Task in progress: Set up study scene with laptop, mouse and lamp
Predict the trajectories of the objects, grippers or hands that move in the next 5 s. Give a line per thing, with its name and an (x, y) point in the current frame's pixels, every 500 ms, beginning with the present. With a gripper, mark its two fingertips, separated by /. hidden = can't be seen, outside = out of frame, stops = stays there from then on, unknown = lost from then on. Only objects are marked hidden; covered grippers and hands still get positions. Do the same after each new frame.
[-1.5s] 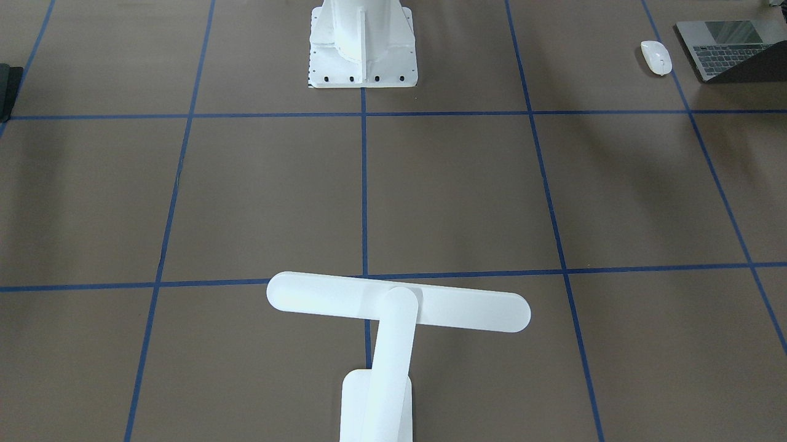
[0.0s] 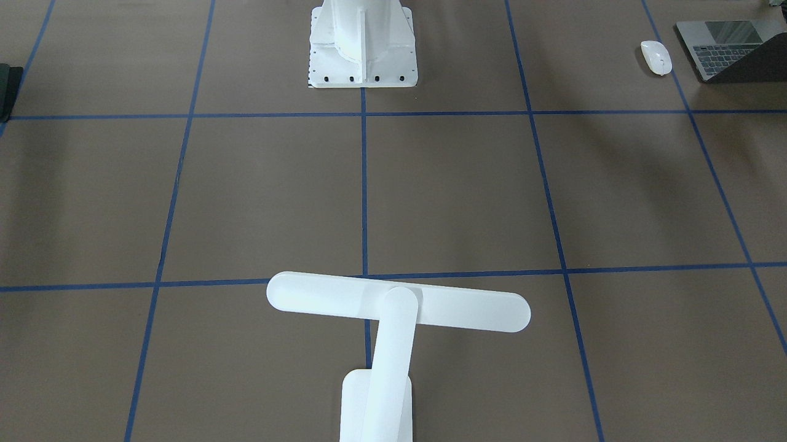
grey laptop: (743, 50) (750, 56) (756, 62) (764, 73) (771, 88) (757, 111) (740, 135) (681, 150) (598, 159) (514, 169) (466, 173)
robot's left gripper: outside outside outside outside outside outside outside (751, 143)/(752, 146) (650, 147)/(651, 150) (572, 157)/(572, 160) (522, 180)/(522, 183)

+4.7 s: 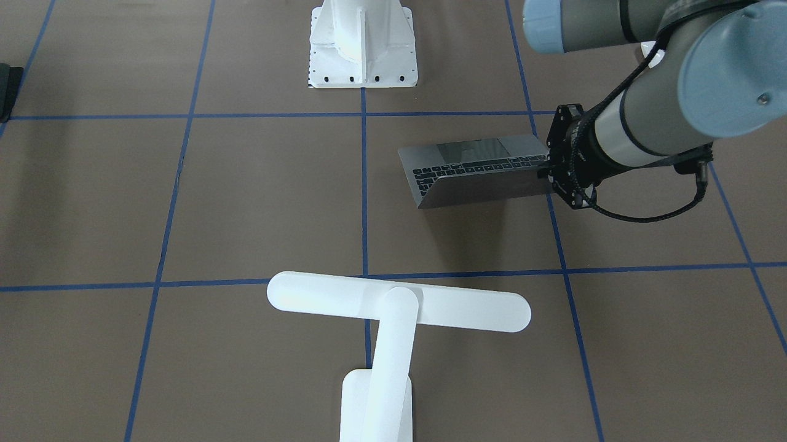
grey laptop: (477, 173) (457, 173) (452, 170) (454, 175) (458, 183) (461, 191) (464, 194) (466, 196) (468, 201) (471, 207) (473, 211)
robot's left gripper: (544, 170)/(544, 173) (508, 179)/(508, 183) (495, 179)/(496, 182) (495, 191)/(495, 195) (501, 208)/(501, 211) (504, 227)/(504, 230) (508, 233)/(509, 235) (506, 236)/(507, 239) (503, 237)/(504, 242) (505, 216)/(508, 262) (522, 211)/(527, 268)

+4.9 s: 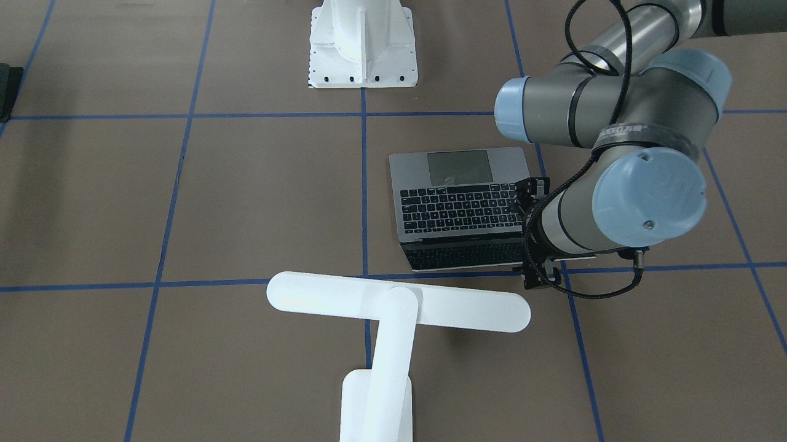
robot's left gripper: (513, 211)/(517, 266) (556, 193)/(561, 250) (599, 161)/(596, 212) (620, 153)/(608, 198) (617, 152)/(599, 194) (598, 153)/(575, 192) (594, 153)/(569, 192) (587, 152)/(561, 189) (578, 151)/(552, 188) (575, 151)/(548, 188) (571, 149)/(543, 185)

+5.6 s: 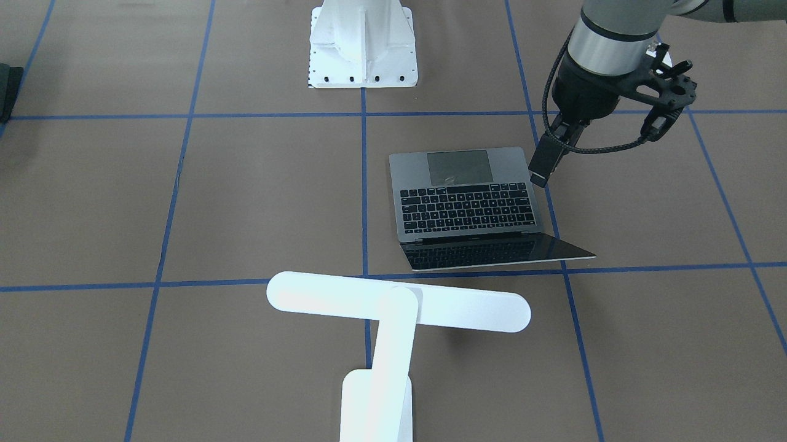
black mouse pad: (7, 91) (8, 89) (9, 87) (9, 85) (10, 82) (11, 80) (11, 84) (10, 89) (10, 93) (25, 94) (42, 94)
robot's left gripper: (566, 147)/(538, 183) (562, 148)/(534, 183) (559, 148)/(530, 182) (557, 147)/(527, 181) (554, 148)/(525, 183) (554, 148)/(525, 182) (553, 148)/(524, 182) (554, 147)/(525, 181) (556, 147)/(527, 181) (579, 125)/(544, 155) (616, 112)/(571, 135)
robot's right gripper: outside outside outside outside outside outside outside outside outside (6, 70)/(6, 70) (25, 68)/(24, 68)

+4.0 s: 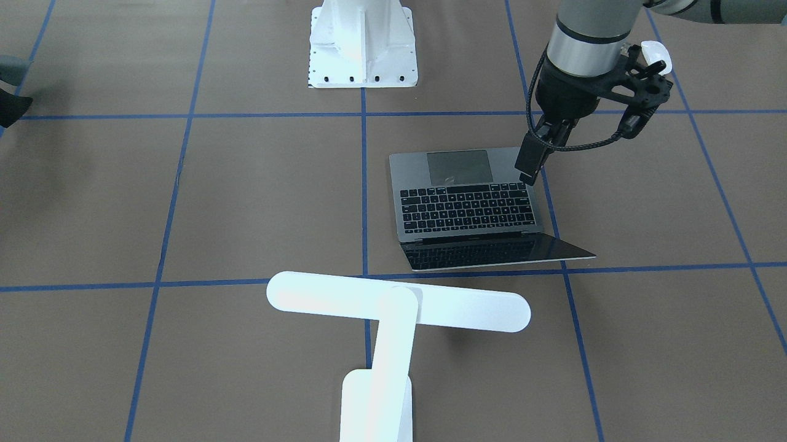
black mouse pad: (10, 93) (26, 94) (42, 94) (91, 99) (173, 109) (224, 119) (249, 130) (273, 140) (295, 150) (308, 161) (321, 171)
robot's left gripper: (557, 147)/(527, 181) (581, 123)/(545, 153) (617, 112)/(573, 134) (653, 112)/(603, 128) (682, 113)/(629, 127) (714, 114)/(659, 126) (728, 115)/(672, 128) (732, 116)/(675, 130) (735, 116)/(678, 130) stops
robot's right gripper: outside (6, 70)/(6, 70) (26, 68)/(25, 69) (84, 78)/(84, 79) (176, 91)/(176, 91) (237, 119)/(237, 119) (257, 126)/(256, 126) (276, 131)/(275, 131) (298, 148)/(298, 148) (317, 165)/(316, 165) (331, 177)/(330, 177)

